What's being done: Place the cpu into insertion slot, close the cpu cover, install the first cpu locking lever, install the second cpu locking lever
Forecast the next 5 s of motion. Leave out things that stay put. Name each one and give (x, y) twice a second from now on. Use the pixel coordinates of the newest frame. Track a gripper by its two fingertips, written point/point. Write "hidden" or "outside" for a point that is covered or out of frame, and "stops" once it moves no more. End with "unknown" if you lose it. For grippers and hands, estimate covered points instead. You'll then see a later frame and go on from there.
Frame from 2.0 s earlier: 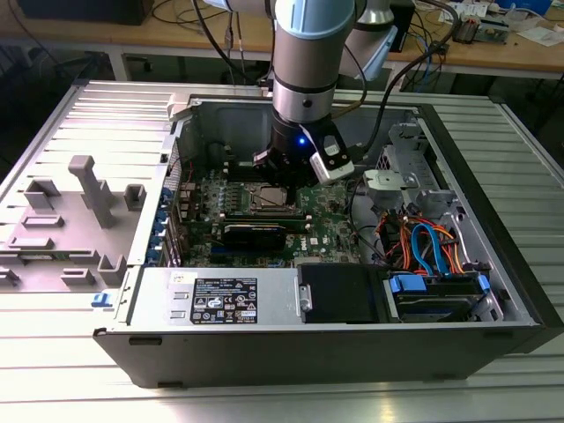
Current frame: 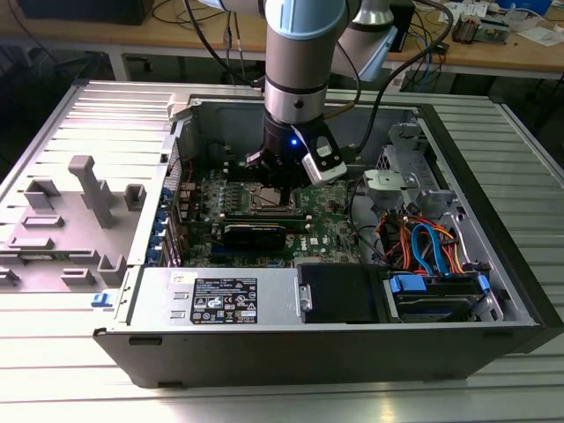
gripper: (284, 200)/(284, 200) (283, 200)/(282, 200) (279, 203)/(278, 203) (274, 203)/(274, 203) (268, 203)/(268, 203) (267, 203)/(267, 203) stops

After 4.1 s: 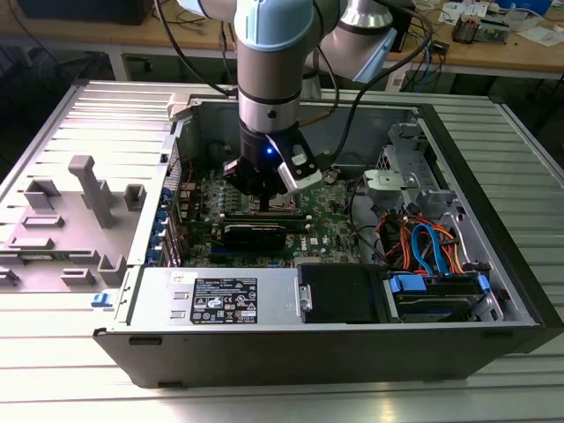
gripper: (264, 206)/(264, 206) (263, 206)/(263, 206) (264, 205)/(263, 205) (263, 206)/(263, 206) (261, 206)/(260, 206) (259, 207)/(258, 207) (256, 208)/(256, 208) (253, 207)/(252, 207) stops

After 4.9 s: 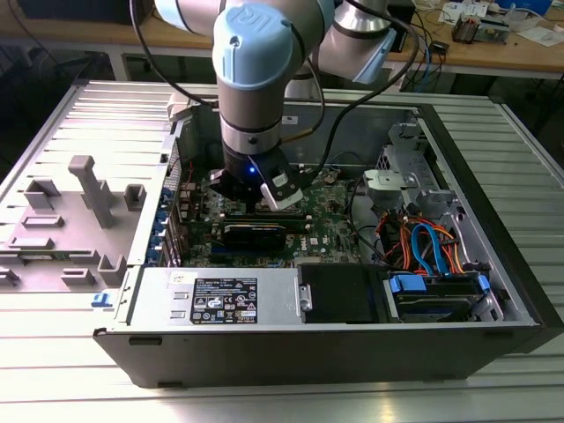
gripper: (251, 207)/(250, 207) (249, 207)/(249, 207) (248, 207)/(247, 207) (247, 206)/(247, 206) (247, 206)/(247, 206) (247, 204)/(247, 204) (247, 198)/(247, 198) (247, 193)/(247, 193) (248, 187)/(247, 187) (251, 185)/(251, 185) (257, 185)/(256, 185)

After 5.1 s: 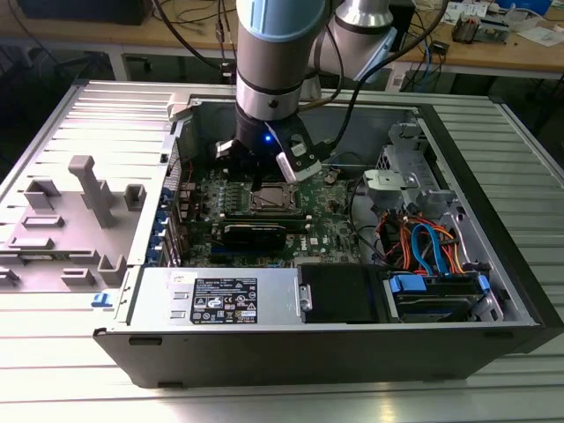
gripper: (257, 184)/(256, 184) (257, 184)/(256, 184) (257, 184)/(256, 184) (256, 184)/(256, 184) (257, 181)/(256, 181) (257, 180)/(256, 180) (257, 183)/(256, 184) (257, 189)/(256, 189) (258, 187)/(258, 187) (259, 191)/(258, 191) (262, 197)/(262, 197)

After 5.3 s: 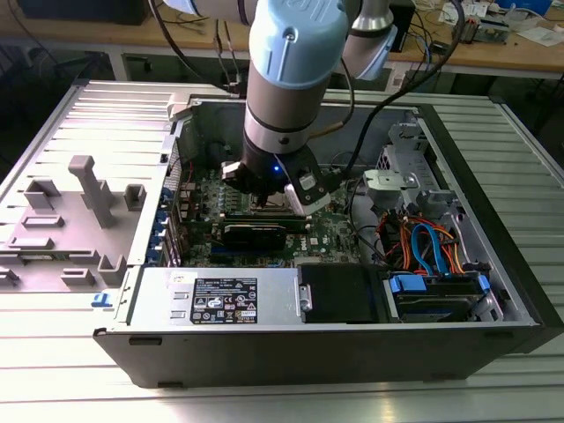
gripper: (262, 199)/(262, 199) (261, 202)/(260, 202) (259, 202)/(258, 202) (258, 201)/(257, 201) (257, 204)/(257, 204) (255, 206)/(255, 206) (255, 204)/(254, 204) (251, 205)/(251, 205) (251, 206)/(251, 206) stops

